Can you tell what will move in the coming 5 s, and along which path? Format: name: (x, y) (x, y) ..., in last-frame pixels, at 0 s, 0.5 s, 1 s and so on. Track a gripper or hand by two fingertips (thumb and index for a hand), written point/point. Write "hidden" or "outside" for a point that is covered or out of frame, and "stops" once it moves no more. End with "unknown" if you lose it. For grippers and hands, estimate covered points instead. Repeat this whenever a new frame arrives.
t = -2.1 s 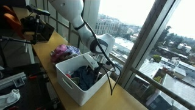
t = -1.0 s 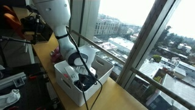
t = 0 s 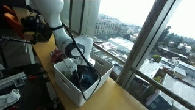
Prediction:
dark blue garment: (84, 78) (86, 71) (91, 61) (93, 33) (82, 18) (69, 27) (64, 41) (64, 46) (65, 49) stops
gripper: (77, 84)/(77, 84) (85, 70)/(85, 70) (93, 49)/(93, 49) (94, 16)/(94, 16) outside (67, 12)/(67, 12) (63, 33)/(63, 33) (68, 47)/(68, 47) (68, 54)/(68, 54) (73, 54)/(72, 54) (80, 46)/(77, 43)

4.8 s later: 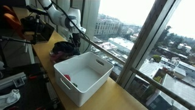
red and green plush toy: (69, 81) (69, 81) (69, 81) (69, 81) (69, 82) (69, 83) (69, 83) (74, 68) (75, 50) (67, 40) (65, 45)
gripper: (77, 50)/(75, 48) (84, 43)/(80, 39) (87, 56)/(83, 51) (82, 77)/(78, 69) (74, 92)/(70, 83) (71, 95)/(68, 87) (72, 89)/(71, 88) (83, 72)/(82, 71) (82, 49)/(82, 48) (73, 39)/(72, 38) (70, 45)/(69, 45)

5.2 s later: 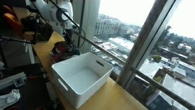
red and green plush toy: (65, 48) (68, 51) (69, 51) stops
human hand: outside outside outside outside (5, 49)/(8, 45) (6, 31)/(11, 30) (4, 23)/(8, 22) (1, 19)/(3, 16) (1, 19)/(3, 16) (0, 19)/(2, 16) (0, 17)/(1, 15)
gripper: (70, 47)/(70, 47) (74, 51)/(74, 51) (77, 54)/(77, 54) (81, 52)/(79, 50) (89, 44)/(83, 40) (90, 41)/(84, 37) (84, 18)/(76, 15) (83, 16)/(75, 13) (83, 23)/(75, 19) (78, 41)/(71, 37) (69, 48)/(63, 44)

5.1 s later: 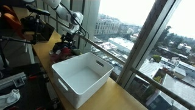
dark blue garment: (65, 49) (64, 50) (64, 50) (66, 49) (68, 48) (72, 46) (79, 39) (85, 32) (93, 28) (95, 30) (95, 38)
red and green plush toy: (69, 51) (69, 54) (69, 54) (72, 51) (75, 47) (79, 41) (86, 26) (95, 11) (107, 3) (111, 3) (110, 14)
gripper: (69, 49)/(62, 45) (68, 52)/(61, 49) (67, 53)/(63, 52) (66, 53)/(65, 53) (70, 50)/(68, 50) (77, 39)/(76, 38) (83, 24)/(82, 24) (91, 4)/(90, 4) outside outside (106, 12)/(104, 12)

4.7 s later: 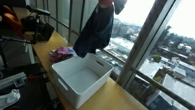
dark blue garment: (96, 31) (95, 42) (94, 53) (89, 60) (87, 65) (87, 68) (87, 70) stops
red and green plush toy: (112, 3) (109, 20) (106, 36) (97, 48) (93, 54) (91, 63) (85, 83) stops
gripper: outside (106, 17)/(104, 17) (102, 33)/(100, 33) (94, 44)/(93, 44) (91, 51)/(90, 51) (90, 59)/(88, 58) (91, 58)/(86, 55) (85, 44)/(77, 40) (75, 46)/(67, 43) (73, 54)/(66, 51) (71, 60)/(65, 57)

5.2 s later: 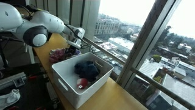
purple patterned cloth: (73, 53) (73, 53) (75, 52) (78, 48) (82, 40) (89, 31) (97, 27) (96, 30) (94, 33) (98, 30) (99, 31)
pink cloth: (59, 54) (60, 54) (63, 54) (68, 50) (74, 40) (81, 28) (87, 23) (83, 23) (81, 27) (82, 21) (81, 15)
beige patterned cloth: (65, 57) (65, 57) (66, 56) (68, 55) stops
gripper: (71, 60)/(66, 58) (70, 60)/(68, 59) (72, 57)/(70, 56) (76, 47)/(74, 46) (82, 33)/(80, 32) (89, 16)/(86, 16) (98, 8)/(95, 8) (96, 8)/(93, 8) (96, 14)/(93, 14) (100, 6)/(96, 6) outside

